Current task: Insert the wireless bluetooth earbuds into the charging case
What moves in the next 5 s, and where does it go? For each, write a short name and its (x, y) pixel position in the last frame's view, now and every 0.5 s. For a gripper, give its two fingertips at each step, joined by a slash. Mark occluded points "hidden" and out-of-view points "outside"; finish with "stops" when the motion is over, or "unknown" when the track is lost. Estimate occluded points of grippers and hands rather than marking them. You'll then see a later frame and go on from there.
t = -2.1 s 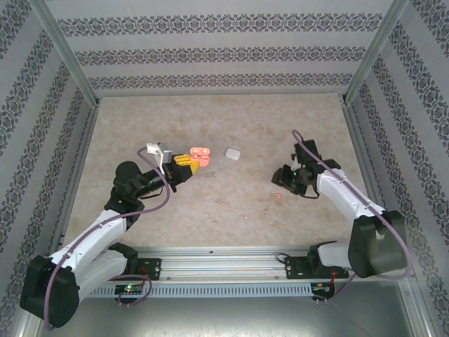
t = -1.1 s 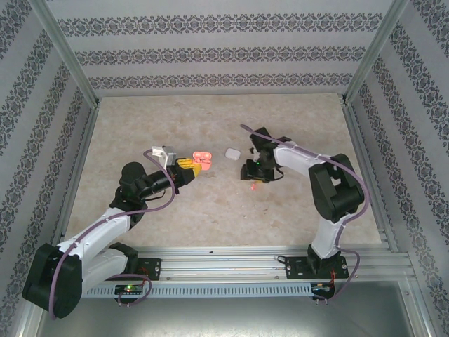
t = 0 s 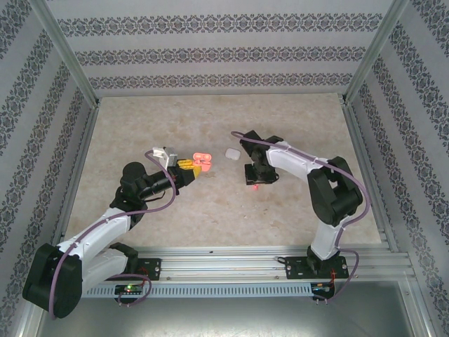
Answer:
pink earbud: (255, 187) (255, 187) (256, 187) (248, 188) (240, 189) (238, 189) (237, 188) (238, 189) (238, 189) hidden hidden
robot's right gripper: (252, 183)/(261, 183) (252, 186)/(260, 184) (255, 186)/(260, 185) (253, 185)/(255, 185) (231, 187)/(233, 188) (236, 185)/(240, 187) (249, 189)/(255, 191) (237, 183)/(246, 181) (234, 188)/(243, 185) stops

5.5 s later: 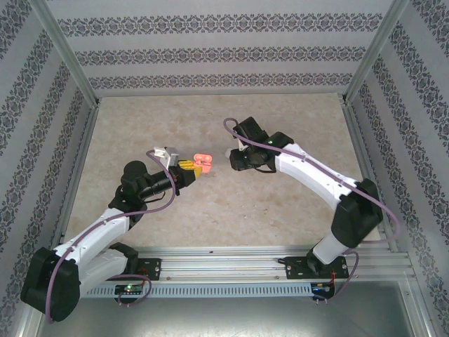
pink charging case: (202, 163) (205, 157) (205, 153) (205, 152) (205, 152) (206, 152) (206, 151) (206, 149) (207, 150) (213, 154) (216, 151)
robot's left gripper: (198, 165)/(200, 167) (200, 160)/(202, 162) (201, 156)/(203, 157) (201, 154)/(203, 156) (201, 154)/(203, 156) (203, 155)/(204, 156) (202, 153)/(204, 155) (202, 152)/(204, 154) (203, 152)/(204, 154) (208, 155)/(209, 157) (211, 151)/(212, 153)
robot's right gripper: (235, 162)/(241, 161) (218, 147)/(224, 146) (211, 145)/(217, 144) (210, 147)/(215, 146) (209, 150)/(215, 149) (209, 152)/(218, 151) (205, 150)/(216, 150) (204, 148)/(217, 148) (217, 135)/(229, 137) (223, 137)/(228, 140) (215, 141)/(218, 143)

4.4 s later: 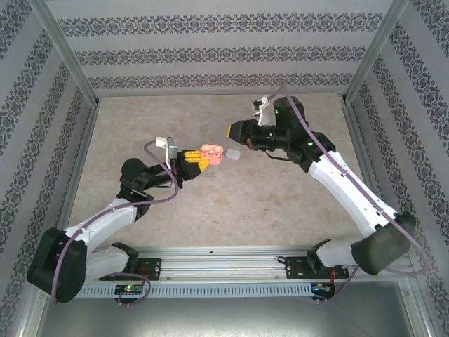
robot's left gripper: (207, 157)/(207, 159) (212, 152)/(212, 154) (210, 151)/(211, 153) (200, 161)/(202, 162) (206, 160)/(209, 161) (212, 153)/(214, 153) (208, 151)/(218, 150) (207, 153)/(219, 152) (206, 154)/(214, 152) (207, 154)/(215, 152) (201, 148)/(210, 146)
robot's right gripper: (226, 133)/(231, 136) (217, 139)/(220, 142) (220, 142)/(223, 144) (259, 139)/(270, 143) (279, 142)/(294, 152) (294, 143)/(311, 156) (275, 139)/(293, 148) (247, 151)/(253, 153) (222, 151)/(224, 152) (219, 155)/(221, 155) (220, 156)/(223, 156)

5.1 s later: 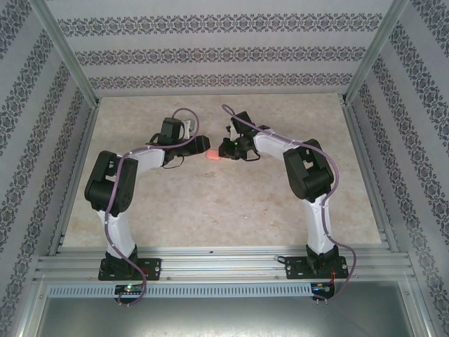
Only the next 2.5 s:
robot's left gripper: (199, 146)/(209, 144) (178, 131)/(194, 133) (145, 148)/(170, 152) (137, 161)/(161, 164) (135, 159)/(159, 161) (132, 155)/(156, 155)
robot's right gripper: (220, 155)/(223, 156) (229, 130)/(240, 132) (283, 150)/(308, 153) (300, 166)/(325, 170) (297, 158)/(321, 161) (295, 152)/(319, 155)

